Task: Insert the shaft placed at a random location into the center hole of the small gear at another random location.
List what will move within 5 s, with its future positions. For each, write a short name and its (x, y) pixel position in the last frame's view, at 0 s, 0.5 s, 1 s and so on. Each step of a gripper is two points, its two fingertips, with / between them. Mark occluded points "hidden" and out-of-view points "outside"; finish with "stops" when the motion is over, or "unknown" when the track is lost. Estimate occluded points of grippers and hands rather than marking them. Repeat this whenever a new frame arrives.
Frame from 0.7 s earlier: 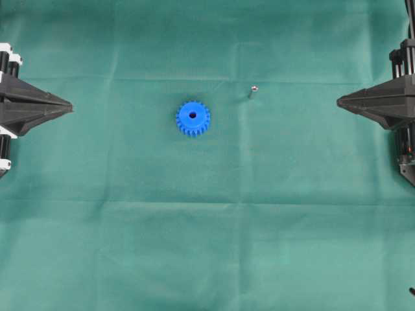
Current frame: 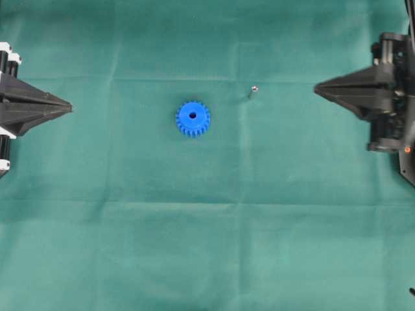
small metal shaft: (253, 92) (253, 92) (253, 92) (253, 92) (253, 91) (254, 85) (244, 84) (225, 90) (205, 95) (194, 100) (190, 105)
robot's right gripper: (311, 91)/(311, 82) (264, 103)/(271, 62) (247, 105)/(255, 70) (244, 102)/(252, 73) (245, 88)/(246, 83) (246, 84)/(247, 79) (249, 76)/(251, 71) (242, 76)/(243, 71) (200, 91)/(201, 85) (181, 100)/(181, 95) (182, 106)/(183, 100)

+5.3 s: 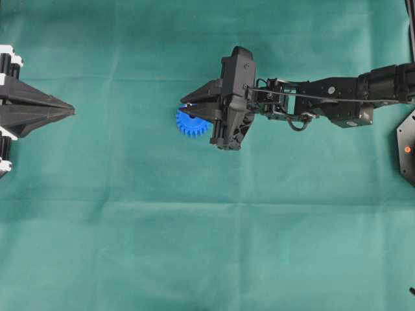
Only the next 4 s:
robot's right gripper: (178, 107)/(179, 102) (178, 105)/(179, 99) (178, 102)/(179, 96) (180, 109)/(181, 104) (181, 112)/(182, 107) (181, 113)/(182, 108) (179, 125)/(184, 95) (179, 123)/(184, 91) (183, 116)/(189, 82)

